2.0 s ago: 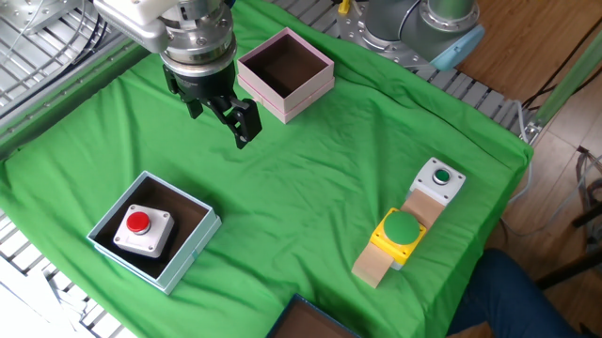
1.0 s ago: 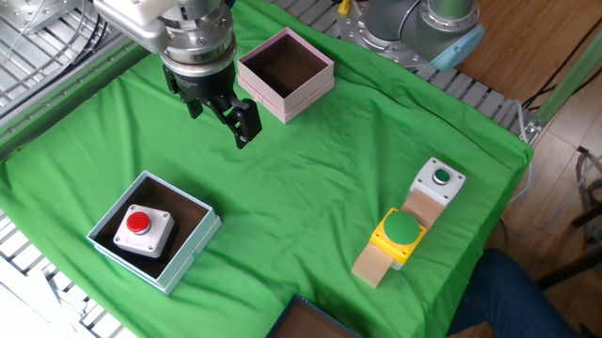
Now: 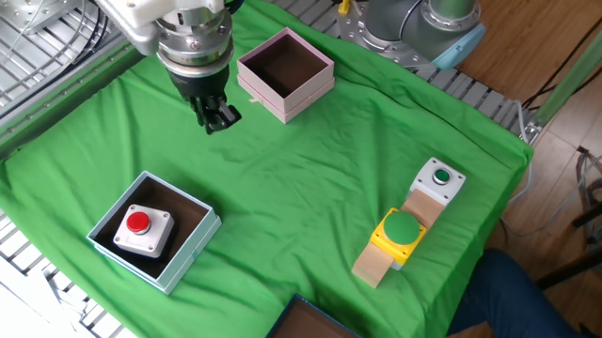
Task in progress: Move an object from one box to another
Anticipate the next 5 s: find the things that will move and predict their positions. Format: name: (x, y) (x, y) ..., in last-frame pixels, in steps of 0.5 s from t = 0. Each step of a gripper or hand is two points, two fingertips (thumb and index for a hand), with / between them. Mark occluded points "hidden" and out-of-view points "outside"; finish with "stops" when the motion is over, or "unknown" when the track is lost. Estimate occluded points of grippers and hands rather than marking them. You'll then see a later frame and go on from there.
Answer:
white switch box with red button: (144, 232) (144, 232) (144, 232) (144, 232) (144, 232) (144, 232) (144, 232) (144, 232) (143, 233) (141, 228) (149, 203)
hand on the left: outside outside outside outside outside outside outside (485, 334)/(480, 325) (444, 313)/(436, 310) (413, 303)/(404, 310) (414, 303)/(405, 310)
hand on the right: outside outside outside outside outside outside outside (499, 316)/(498, 300) (469, 257)/(467, 246) (453, 243)/(453, 233) (436, 221)/(434, 206)
gripper: (210, 122)/(210, 121) (206, 126)/(206, 125) (196, 147)/(180, 138) (177, 180)/(138, 163) (170, 199)/(117, 183) (165, 220)/(112, 206) (162, 236)/(108, 225) (167, 233)/(115, 224) (167, 232)/(118, 226) (149, 229)/(148, 229) (147, 203)/(146, 203)

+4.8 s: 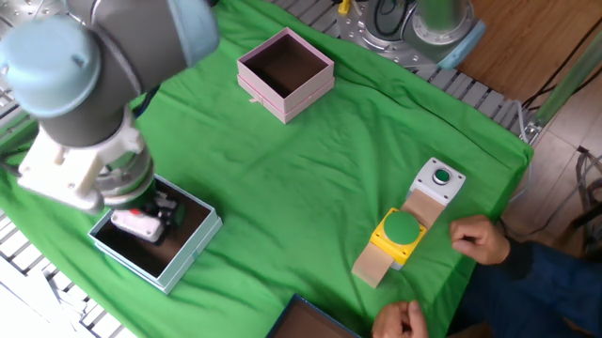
white switch box with red button: (140, 219) (163, 179) (185, 140) (204, 111) (217, 99) (230, 114) (234, 136) (230, 143) (224, 143) (242, 137) (248, 135)
pink open box: (286, 74) (286, 74) (286, 74) (277, 94) (254, 144) stops
hand on the right: (453, 244)/(453, 234) (409, 186)/(405, 166) (365, 128)/(357, 97) (329, 105)/(318, 76) (307, 134)/(293, 125) (383, 131)/(377, 123) (410, 141)/(404, 139) (411, 144)/(404, 144) (411, 145)/(404, 145) (404, 151)/(396, 146) (379, 142)/(371, 138)
gripper: (146, 213)/(146, 213) (158, 167)/(158, 167) (192, 120)/(192, 120) (216, 101)/(215, 101) (224, 92)/(223, 91) (238, 110)/(237, 110) (241, 130)/(240, 130) (244, 141)/(224, 135) (244, 139)/(211, 132) (249, 135)/(204, 127) (236, 135)/(232, 134)

